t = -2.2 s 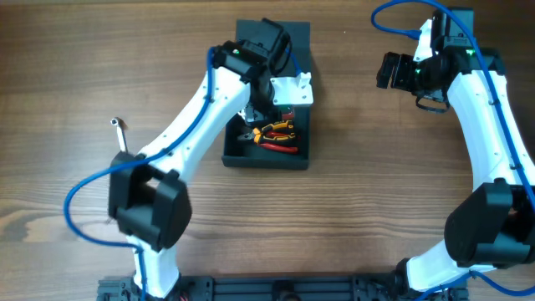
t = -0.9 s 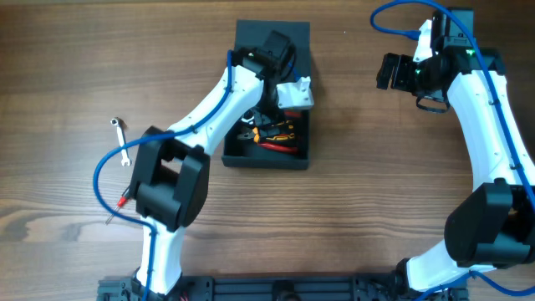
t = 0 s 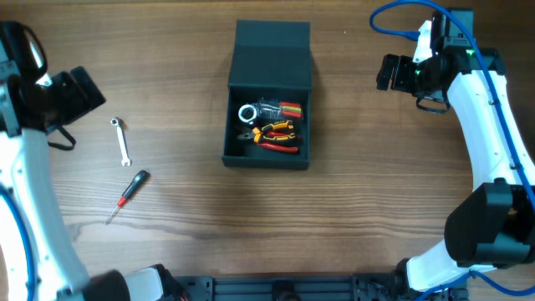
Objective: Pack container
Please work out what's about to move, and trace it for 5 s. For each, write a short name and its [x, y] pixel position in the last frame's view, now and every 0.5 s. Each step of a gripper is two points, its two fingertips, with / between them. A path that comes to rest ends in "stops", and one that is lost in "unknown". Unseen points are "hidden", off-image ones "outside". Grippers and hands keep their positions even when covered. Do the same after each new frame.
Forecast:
robot's left gripper: [44, 122]/[93, 94] [79, 145]/[117, 123] [95, 149]/[130, 129] [104, 130]/[139, 113] [104, 125]/[138, 108] [107, 127]/[140, 111] [112, 127]/[138, 114] [115, 126]/[135, 116] [118, 125]/[132, 118] [122, 123]/[128, 120] [124, 122]/[126, 121]
robot's right gripper: [379, 78]/[419, 88] [379, 80]/[418, 90] [379, 83]/[418, 93] [379, 86]/[418, 95] [379, 88]/[419, 96] [379, 91]/[419, 99] [379, 93]/[419, 101] stops

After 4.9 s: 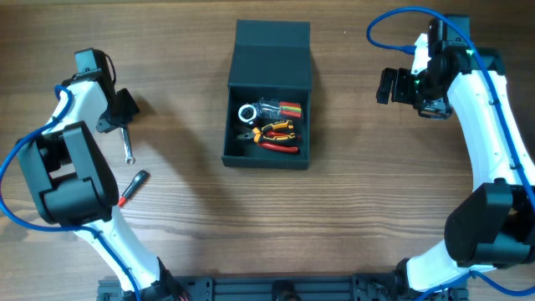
small silver wrench: [126, 140] [138, 145] [160, 118] hidden hidden [260, 149] [262, 155] stops
robot's left gripper: [123, 121]/[125, 121] [138, 125]/[140, 125] [173, 91]/[174, 91] [271, 114]/[271, 115] [287, 127]/[287, 129] [283, 136]/[287, 152] [276, 127]/[288, 162] [128, 103]/[182, 106] [93, 180]/[83, 129] [134, 199]/[107, 167] [145, 214]/[119, 188]
robot's right gripper: [379, 95]/[419, 104] [379, 97]/[419, 105] [379, 99]/[419, 107] [379, 99]/[419, 107] [379, 99]/[419, 107] [379, 99]/[419, 107] [379, 99]/[419, 107] [379, 99]/[419, 107] [379, 101]/[419, 108] [379, 104]/[419, 111] [379, 106]/[419, 113]

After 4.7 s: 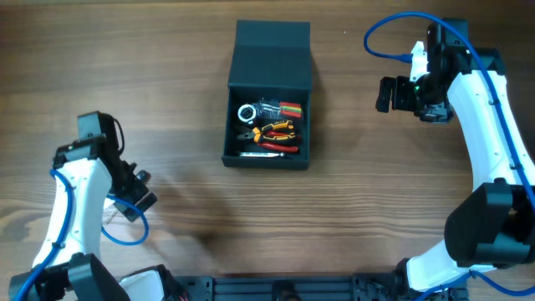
red and black screwdriver: [128, 196] [128, 196] [128, 196] [128, 196] [128, 196] [128, 196] [127, 193] [111, 136] [152, 100] [233, 87] [274, 74]
robot's left gripper: [144, 210]/[117, 181] [141, 207]/[113, 184] [144, 197]/[120, 179] [144, 199]/[126, 184] [139, 196]/[132, 190] [137, 195]/[134, 192] [137, 194]/[135, 192] [107, 148]/[106, 144] [155, 86]/[157, 84] [233, 90]/[235, 92] [257, 79]/[258, 82]

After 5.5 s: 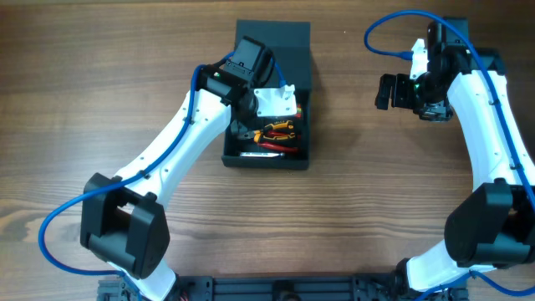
robot's left gripper: [254, 113]/[254, 116] [257, 127]/[257, 130] [260, 139]/[260, 141] [259, 134]/[262, 155] [258, 116]/[266, 153] [205, 71]/[236, 89] [189, 49]/[189, 49] [206, 27]/[206, 27] [213, 33]/[213, 33] [228, 57]/[228, 57] [228, 66]/[228, 66]
robot's right gripper: [378, 102]/[418, 110] [378, 101]/[418, 108] [378, 101]/[418, 109] [378, 101]/[418, 108] [378, 101]/[418, 108] [381, 98]/[382, 98] [364, 79]/[364, 79] [350, 35]/[350, 35] [346, 52]/[346, 52] [344, 64]/[344, 64] [341, 66]/[341, 67]

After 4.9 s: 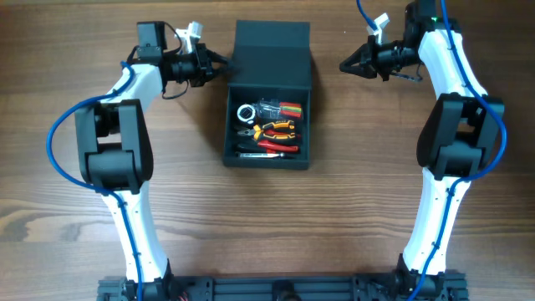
dark box with hinged lid: [268, 95] [268, 95] [268, 95] [268, 95] [269, 94] [271, 90] [275, 87] [276, 86] [276, 90] [274, 104] [271, 118]
robot's left gripper: [233, 63]/[233, 63] [221, 72]/[221, 72] [226, 73]/[226, 73] [232, 75]/[232, 75] [232, 75]/[232, 75] [238, 64]/[238, 64] [238, 59]/[238, 59] [241, 59]/[241, 59] [241, 52]/[241, 52] [230, 89]/[230, 89] [203, 91]/[205, 91]
robot's right gripper: [341, 67]/[341, 67] [338, 63]/[338, 63] [333, 76]/[333, 76] [319, 77]/[319, 77] [307, 76]/[307, 76] [303, 72]/[303, 72] [308, 76]/[308, 76] [314, 72]/[314, 73] [317, 64]/[317, 64] [335, 81]/[336, 81] [378, 58]/[385, 59]

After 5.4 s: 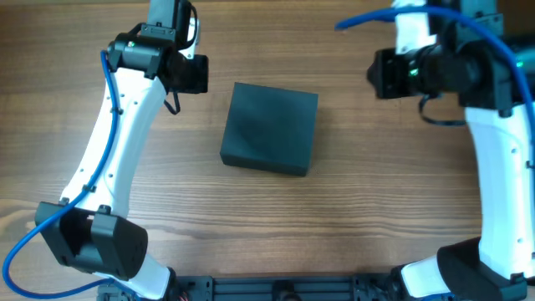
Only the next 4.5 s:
robot's left gripper: [188, 78]/[195, 79] [227, 77]/[227, 77] [234, 91]/[234, 91] [242, 101]/[242, 101] [244, 103]/[244, 103] [236, 97]/[241, 98] [183, 64]/[211, 66] [147, 69]/[176, 65] [152, 71]/[180, 66] [152, 74]/[180, 69]
robot's right gripper: [368, 76]/[376, 76] [302, 118]/[303, 118] [294, 147]/[294, 147] [291, 154]/[291, 154] [292, 158]/[292, 158] [297, 155]/[298, 155] [292, 149]/[293, 149] [292, 178]/[293, 178] [298, 188]/[299, 188] [300, 181]/[300, 181]

